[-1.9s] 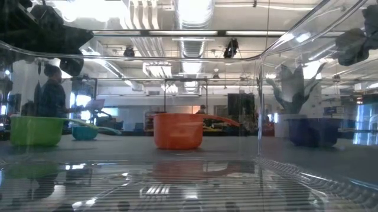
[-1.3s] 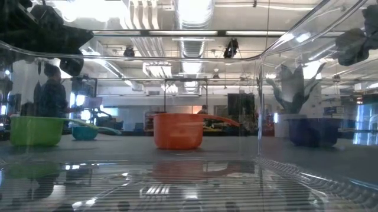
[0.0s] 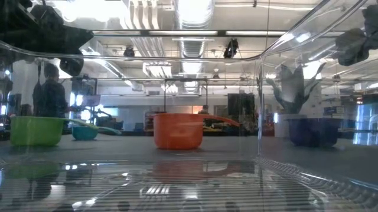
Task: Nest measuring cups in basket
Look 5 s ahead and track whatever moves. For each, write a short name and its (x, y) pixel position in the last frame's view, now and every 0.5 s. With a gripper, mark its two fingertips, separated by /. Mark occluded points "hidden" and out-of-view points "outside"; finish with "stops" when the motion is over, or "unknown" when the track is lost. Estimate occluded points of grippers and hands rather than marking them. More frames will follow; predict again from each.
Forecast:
robot's left gripper: (92, 36)/(92, 36) (92, 36)/(92, 36) (92, 35)/(92, 35) (90, 20)/(90, 20) (95, 22)/(95, 22) (98, 9)/(98, 9) (129, 10)/(129, 10) (151, 5)/(151, 5) (160, 4)/(160, 4) outside outside

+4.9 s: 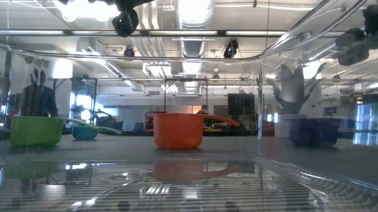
robot's left gripper: outside outside (171, 24)/(171, 24) (164, 10)/(164, 10) (148, 34)/(148, 33) (125, 55)/(126, 48) (110, 64)/(109, 55) (100, 86)/(97, 79) (87, 97)/(81, 95) (86, 111)/(81, 111) (83, 113)/(77, 113)

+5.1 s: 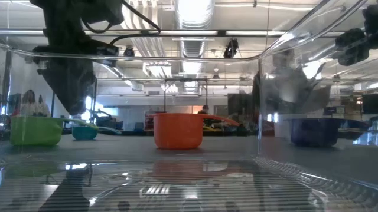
green measuring cup: (43, 130) (43, 130) (43, 130) (42, 130) (41, 130) (32, 132) (33, 134) (33, 134) (33, 134) (38, 129) (58, 98)
robot's left gripper: (82, 114)/(75, 115) (80, 118)/(72, 122) (79, 123)/(70, 127) (79, 123)/(71, 127) (78, 124)/(73, 126) (75, 123)/(75, 123) (74, 102)/(71, 101) (51, 100)/(50, 95) (23, 136)/(27, 134) (22, 145)/(26, 150) (59, 108)/(62, 96)

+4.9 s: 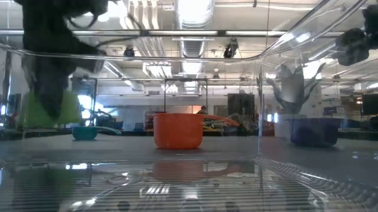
green measuring cup: (54, 110) (72, 50) (80, 22) (82, 16) (89, 7) (97, 1) (103, 0) (109, 0) (118, 0) hidden (145, 0)
robot's left gripper: (54, 120)/(57, 114) (84, 49)/(79, 6) (87, 45)/outside (87, 41)/outside (91, 31)/outside (101, 21)/outside (107, 16)/outside (112, 15)/outside (116, 8)/outside outside (157, 4)/outside
robot's right gripper: (369, 23)/(368, 24) (369, 23)/(368, 23) (365, 10)/(365, 10) outside outside (219, 13)/(215, 1) outside (195, 5)/outside (195, 8)/outside (189, 21)/outside (190, 25)/outside

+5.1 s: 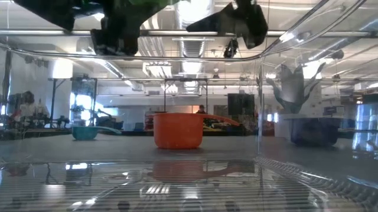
green measuring cup: (145, 0) (148, 0) (152, 0) (155, 0) (151, 8) (146, 38) (157, 50) (162, 41) (162, 38) (162, 36) (164, 34)
robot's left gripper: outside (161, 0)/outside (161, 6)/outside (164, 16)/outside (164, 27)/outside (160, 54)/(159, 15) (164, 64)/(171, 33) (168, 57)/(174, 25) (169, 53)/(174, 20) (169, 52)/(174, 19) (170, 49)/(173, 16)
robot's right gripper: (189, 30)/outside (173, 33)/(166, 3) (174, 17)/(171, 4) (176, 24)/(173, 12) (187, 50)/(185, 46) (197, 71)/(197, 71) (208, 40)/(208, 39) (217, 33)/(213, 37) (198, 47)/(196, 53) (191, 52)/(191, 52) (194, 54)/(194, 55)

